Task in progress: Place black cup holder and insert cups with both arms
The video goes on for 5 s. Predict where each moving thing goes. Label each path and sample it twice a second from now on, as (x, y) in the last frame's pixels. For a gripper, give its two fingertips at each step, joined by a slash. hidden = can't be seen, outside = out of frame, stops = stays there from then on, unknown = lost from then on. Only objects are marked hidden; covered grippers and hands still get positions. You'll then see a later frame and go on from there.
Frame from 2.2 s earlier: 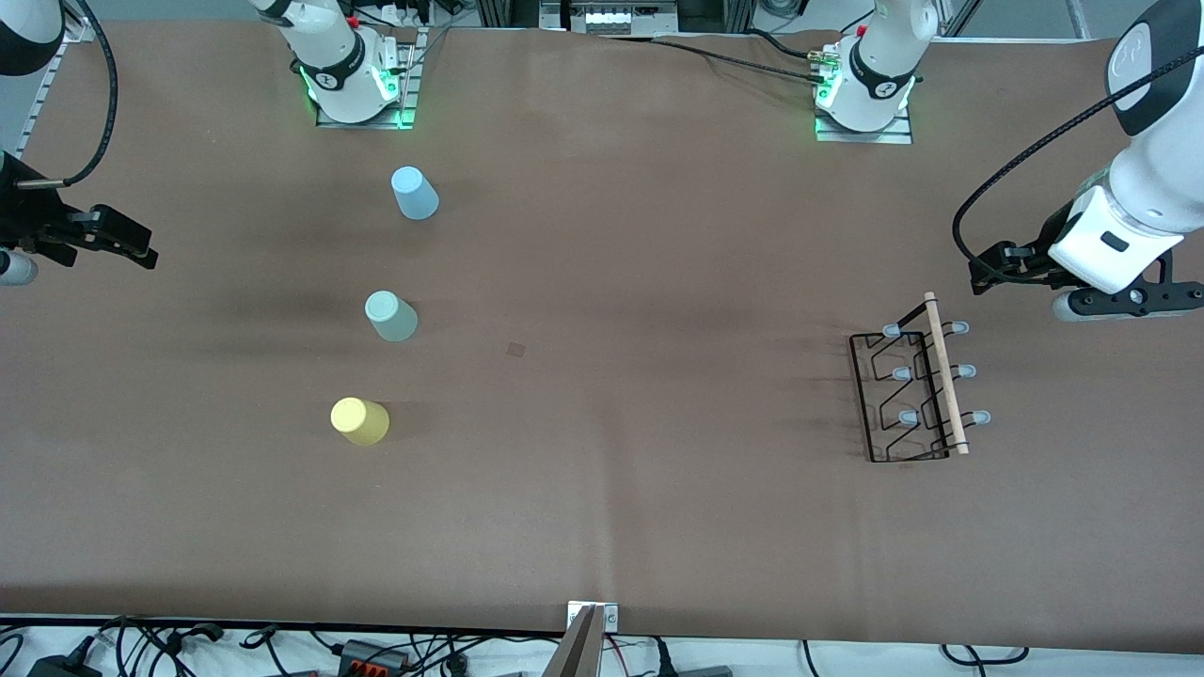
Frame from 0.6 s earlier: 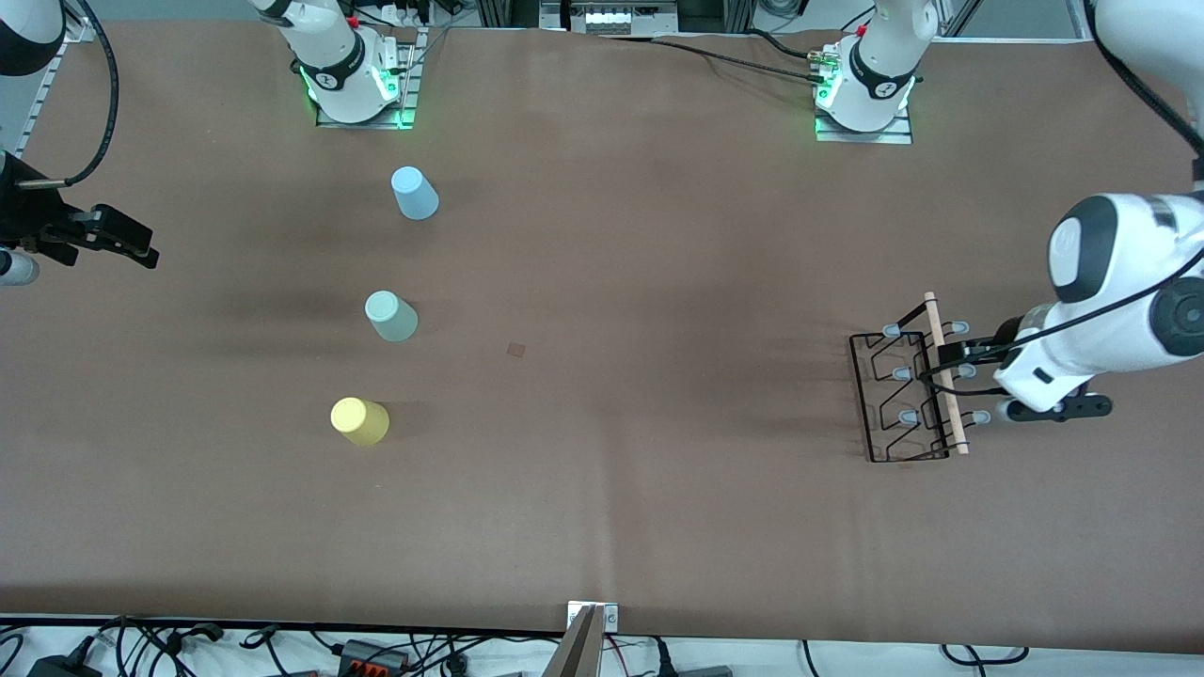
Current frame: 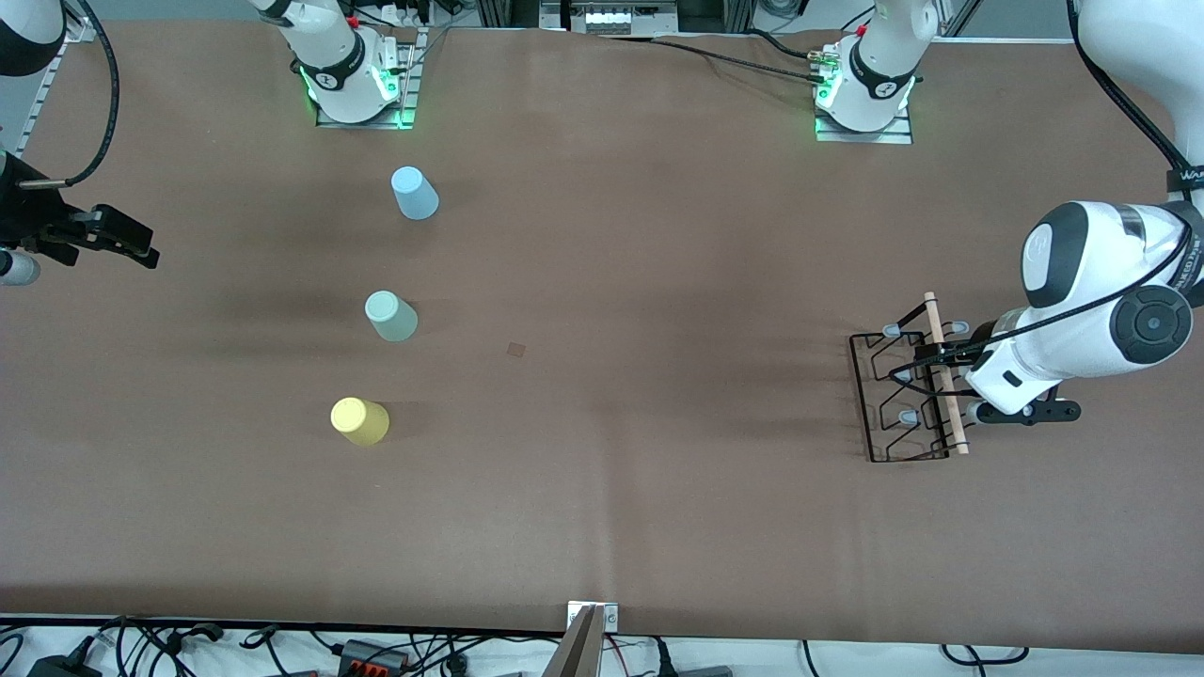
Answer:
black wire cup holder with wooden handle: (914, 385) (914, 385) (911, 385) (871, 381) (788, 375) (664, 370) (575, 362) (553, 342) (551, 323) stops
robot's left gripper: (923, 358)/(981, 356) (912, 358)/(963, 356) (923, 360)/(941, 359) (913, 357)/(923, 358) (794, 329)/(805, 332) (659, 318)/(669, 320) (569, 321)/(579, 322) (541, 300)/(551, 302) (533, 289)/(542, 290) (534, 299)/(555, 300) (594, 334)/(634, 332)
robot's right gripper: (78, 259)/(152, 262) (78, 260)/(152, 262) (78, 260)/(152, 262) (78, 260)/(152, 262) (79, 259)/(153, 261) (104, 269)/(175, 270) (193, 288)/(259, 283) (239, 297)/(298, 293) (269, 293)/(326, 293) (312, 302)/(366, 301) (335, 301)/(386, 304)

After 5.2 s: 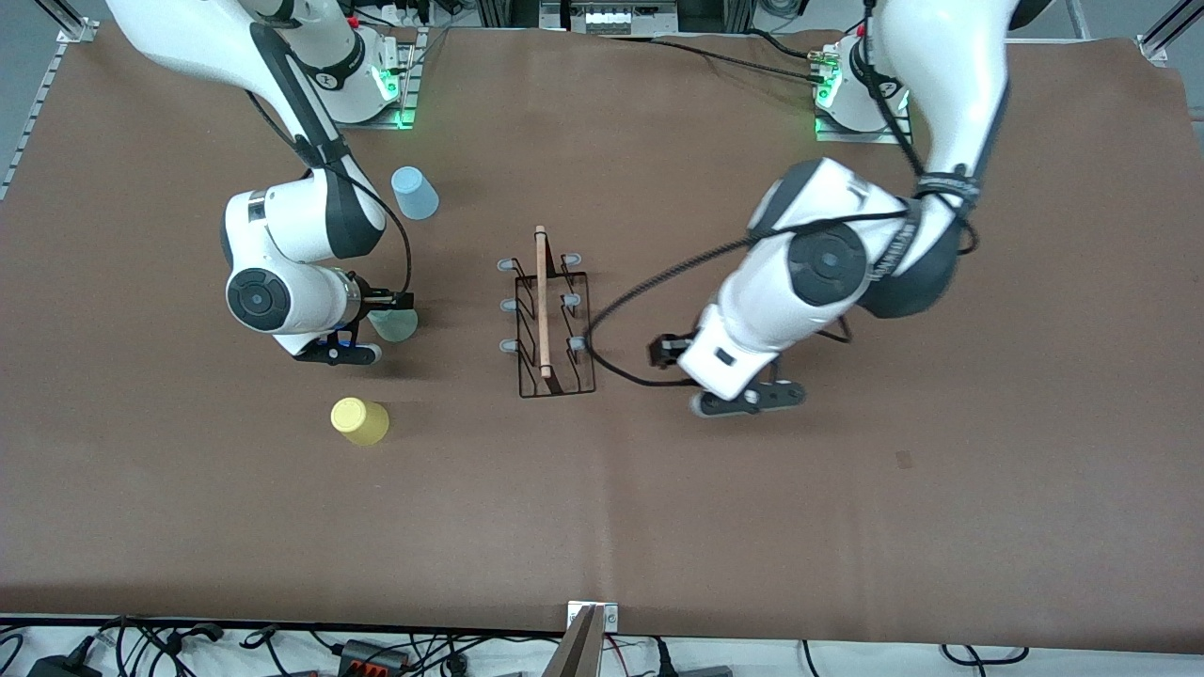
pale green cup: (391, 316) (391, 316) (391, 316) (395, 307) (399, 297) (459, 267) (493, 254) (500, 260) (504, 268) (507, 277) (508, 278)
robot's left gripper: (661, 360)/(714, 355) (818, 346)/(883, 340) (880, 313)/(948, 305) (890, 316)/(958, 307) (955, 341)/(1026, 326) (955, 314)/(1023, 300) (960, 299)/(1030, 289) (971, 304)/(1042, 292) (968, 305)/(1039, 294) (960, 301)/(1029, 292) (960, 290)/(1030, 284)
robot's right gripper: (350, 297)/(401, 300) (354, 301)/(403, 306) (356, 307)/(405, 313) (364, 314)/(397, 318) (364, 292)/(403, 293) (427, 251)/(466, 248) (464, 249)/(502, 247) (474, 255)/(511, 253) (483, 260)/(520, 258) (462, 269)/(517, 272) (378, 357)/(433, 373)

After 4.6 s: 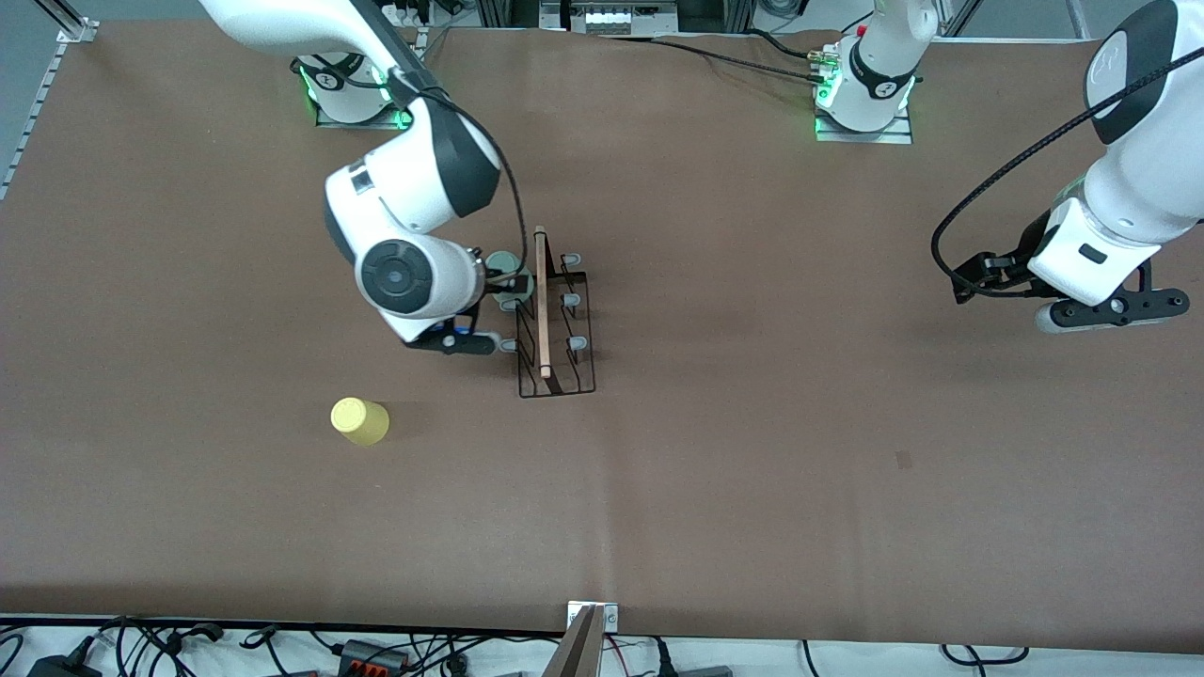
yellow cup: (359, 419) (359, 419) (359, 419) (359, 419) (358, 422) (374, 420) (426, 402) (481, 366) (503, 354) stops
robot's right gripper: (453, 277)/(509, 283) (366, 378)/(419, 395) (330, 421)/(382, 430) (326, 418)/(379, 421) (324, 416)/(375, 418) (329, 424)/(368, 424) (398, 398)/(438, 393) (453, 358)/(494, 354) (477, 344)/(518, 341) (482, 346)/(521, 344) (480, 353)/(527, 351)

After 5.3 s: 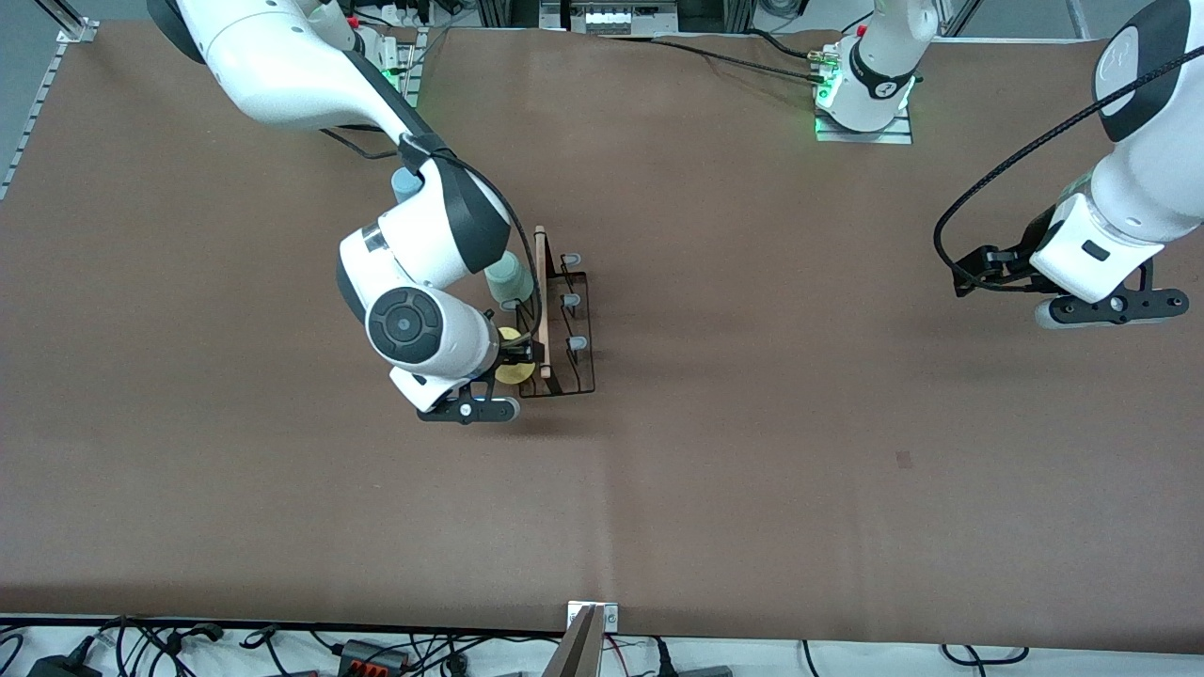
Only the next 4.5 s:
robot's right gripper: (469, 357)/(526, 358) (390, 367)/(454, 374) (245, 377)/(314, 388) (73, 332)/(148, 340) (43, 314)/(121, 320) (75, 288)/(149, 294) (77, 266)/(151, 272) (81, 265)/(155, 271) (80, 262)/(154, 266) (77, 252)/(152, 255)

